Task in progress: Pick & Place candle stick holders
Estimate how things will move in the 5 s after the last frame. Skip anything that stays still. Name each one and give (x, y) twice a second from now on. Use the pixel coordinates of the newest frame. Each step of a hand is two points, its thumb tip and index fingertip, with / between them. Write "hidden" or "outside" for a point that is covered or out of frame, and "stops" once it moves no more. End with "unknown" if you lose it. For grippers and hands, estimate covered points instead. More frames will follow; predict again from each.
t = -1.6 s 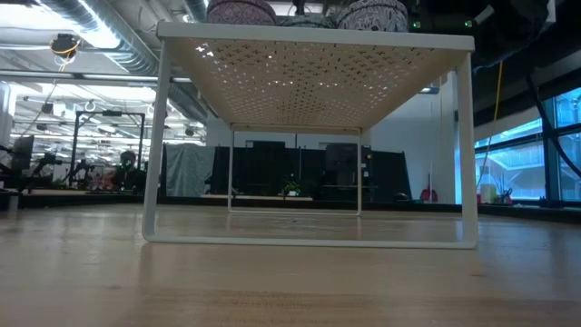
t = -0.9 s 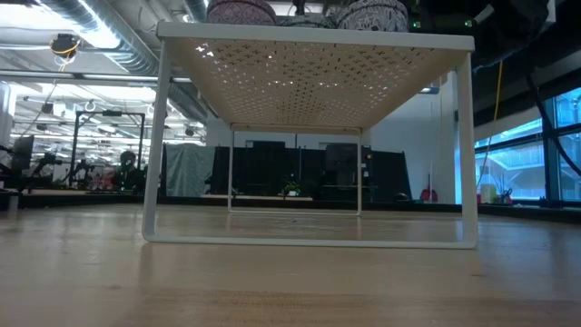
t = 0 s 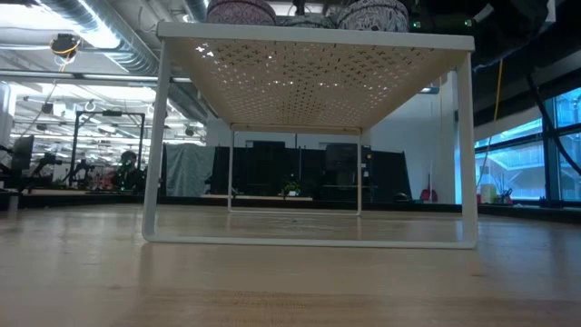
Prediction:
purple-and-white patterned candle holder: (372, 18) (373, 18) (375, 18) (375, 18) (375, 18) (381, 19) stops
right black-gloved robot hand: (356, 20)/(334, 18) (357, 20)/(335, 18) (358, 20)/(336, 18) (358, 20)/(336, 18) (358, 20)/(336, 18) (357, 20)/(335, 18) (354, 20)/(331, 18) (353, 17)/(329, 14) (356, 11)/(331, 5) (406, 16)/(385, 3) (424, 25)/(408, 14)

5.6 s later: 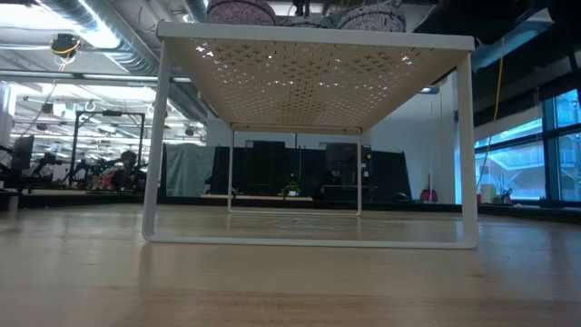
right black-gloved robot hand: (418, 31)/(404, 24) (438, 21)/(426, 9) outside outside outside outside outside outside outside outside outside

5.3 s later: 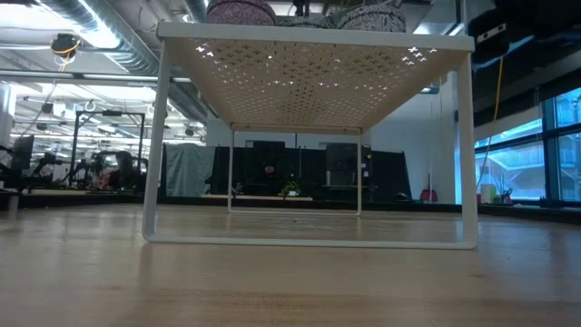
right black-gloved robot hand: (474, 49)/(470, 25) (474, 61)/(469, 42) (474, 73)/(468, 58) (473, 86)/(462, 67) (475, 110)/(454, 82) (479, 124)/(450, 93) (484, 132)/(448, 101) (488, 138)/(447, 108) stops
left black-gloved robot hand: outside outside outside outside outside outside outside outside (143, 19)/(154, 1) (146, 54)/(170, 11) (137, 72)/(154, 25)

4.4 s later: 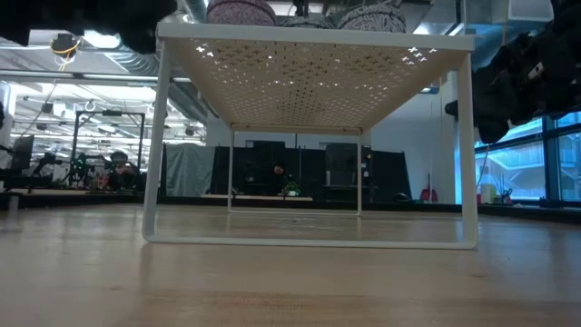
left black-gloved robot hand: (148, 49)/(173, 6) (139, 70)/(157, 25) (128, 77)/(143, 28) (125, 99)/(141, 64) (126, 121)/(134, 96) (134, 130)/(132, 110) stops

